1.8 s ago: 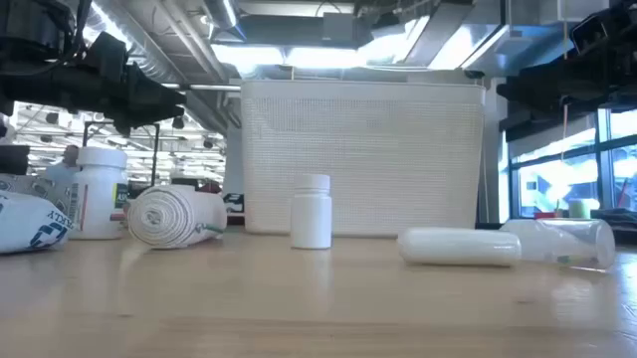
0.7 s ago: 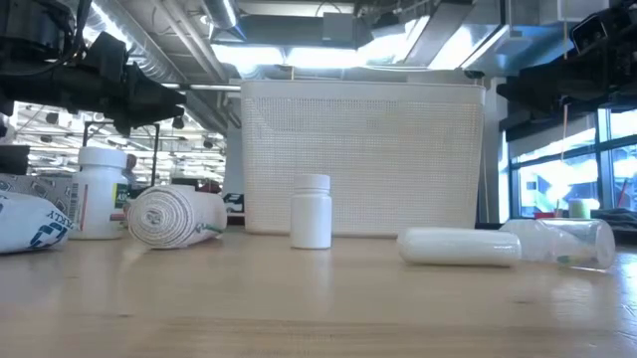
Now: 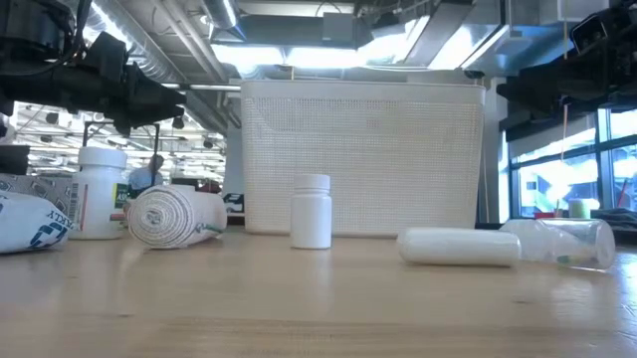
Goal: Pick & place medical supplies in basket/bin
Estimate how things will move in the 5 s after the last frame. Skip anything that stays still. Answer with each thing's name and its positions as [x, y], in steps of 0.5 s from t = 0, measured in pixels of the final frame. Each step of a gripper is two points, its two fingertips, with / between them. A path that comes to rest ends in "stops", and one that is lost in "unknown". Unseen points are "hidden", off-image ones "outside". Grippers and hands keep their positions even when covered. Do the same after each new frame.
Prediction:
robot's right gripper: [517, 76]/[496, 91] [517, 76]/[496, 91] [517, 76]/[496, 91] [517, 76]/[496, 91] [517, 76]/[496, 91] [517, 74]/[496, 93] [513, 48]/[499, 70] [494, 48]/[483, 69] [599, 79]/[620, 94] outside outside

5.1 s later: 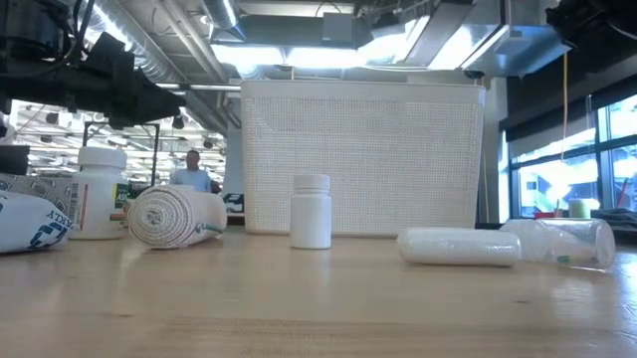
amber pill bottle: hidden hidden hidden hidden hidden hidden hidden hidden [478, 30] [419, 21] hidden
robot's right gripper: outside outside outside outside outside outside outside outside [565, 105]/[578, 123] outside/[380, 12] [359, 97]/[367, 103]

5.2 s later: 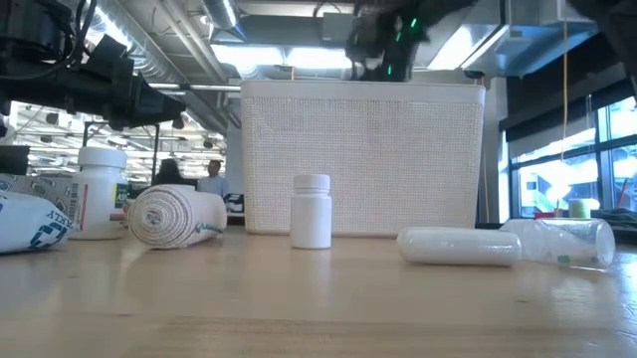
robot's right gripper: [369, 146]/[377, 149] [380, 203]/[386, 203] [379, 206]/[386, 206] [379, 206]/[387, 206] [380, 206]/[388, 206] [378, 198]/[389, 199] [371, 124]/[383, 130] [394, 26]/[398, 48] [499, 16]/[476, 55] [602, 136]/[564, 146] [603, 168]/[568, 169]

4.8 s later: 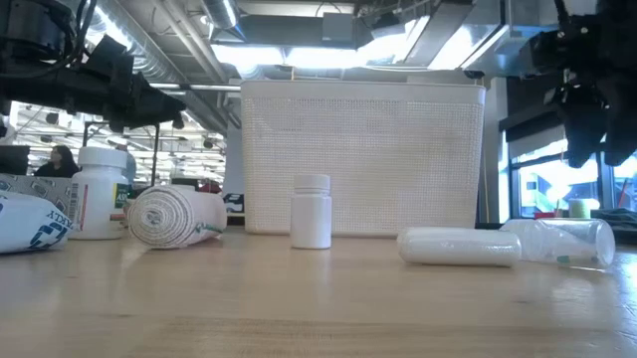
amber pill bottle with white cap: [177, 209] [177, 209] [177, 209] [177, 209] [177, 209] [177, 209] [177, 209] [177, 209] [176, 209] [176, 209] [187, 165]
robot's left gripper: [182, 117]/[187, 109] [183, 119]/[189, 104] [172, 136]/[181, 110] [178, 162]/[197, 148] [168, 197]/[189, 189] [166, 205]/[185, 198] [165, 205]/[187, 198] [171, 203]/[192, 199] [166, 204]/[186, 199] [170, 203]/[183, 200] [173, 192]/[184, 186]
robot's right gripper: [614, 166]/[578, 169] [586, 167]/[553, 165] [583, 165]/[548, 164] [574, 163]/[539, 161] [569, 160]/[531, 159] [569, 160]/[531, 159] [569, 160]/[531, 159] [569, 160]/[531, 159] [569, 160]/[531, 159] [563, 160]/[528, 157] [563, 159]/[526, 157]

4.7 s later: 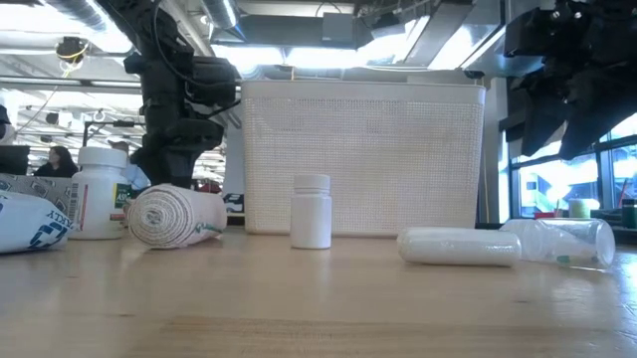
amber pill bottle with white cap: [175, 209] [195, 136] [214, 64] [261, 35] hidden hidden hidden hidden hidden hidden hidden
robot's left gripper: [171, 203]/[183, 199] [176, 169]/[187, 161] [215, 71]/[220, 49] [257, 37]/[260, 16] [313, 79]/[319, 67] [321, 157]/[329, 154] [301, 196]/[308, 195] [300, 196]/[308, 195] [301, 195]/[309, 195] [299, 196]/[310, 195] [301, 175]/[313, 172]

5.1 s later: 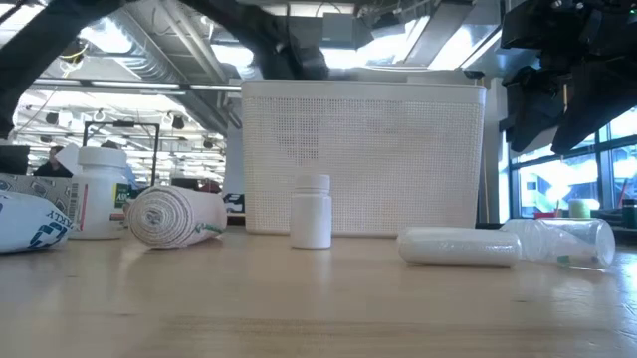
robot's left gripper: [304, 160]/[315, 155] [313, 51]/[313, 34] [267, 54]/[264, 36] stops
robot's right gripper: [555, 154]/[516, 152] [549, 141]/[523, 153] outside outside outside outside outside outside outside outside outside

